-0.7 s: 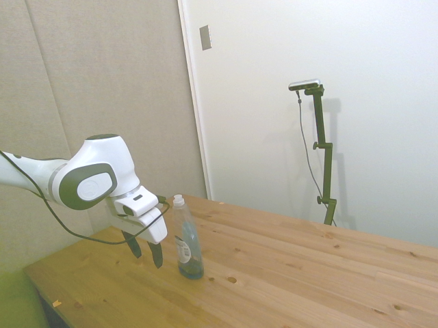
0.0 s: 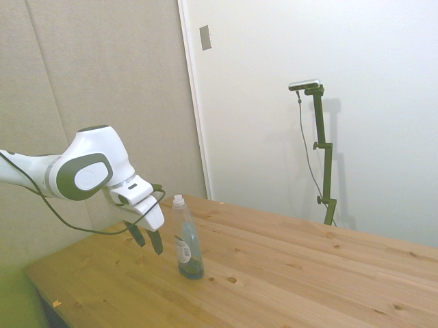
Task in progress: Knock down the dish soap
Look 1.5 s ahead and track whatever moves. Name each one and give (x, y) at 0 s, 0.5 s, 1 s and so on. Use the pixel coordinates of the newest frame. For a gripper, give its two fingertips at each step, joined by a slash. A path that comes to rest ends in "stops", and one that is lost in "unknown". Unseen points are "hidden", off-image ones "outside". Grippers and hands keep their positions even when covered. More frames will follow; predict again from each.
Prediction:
dish soap bottle: (188, 243) (188, 243) (190, 241) (198, 236)
gripper: (160, 247)/(144, 239) (166, 234)/(158, 231) (177, 230)/(175, 230) (200, 217)/(200, 217)

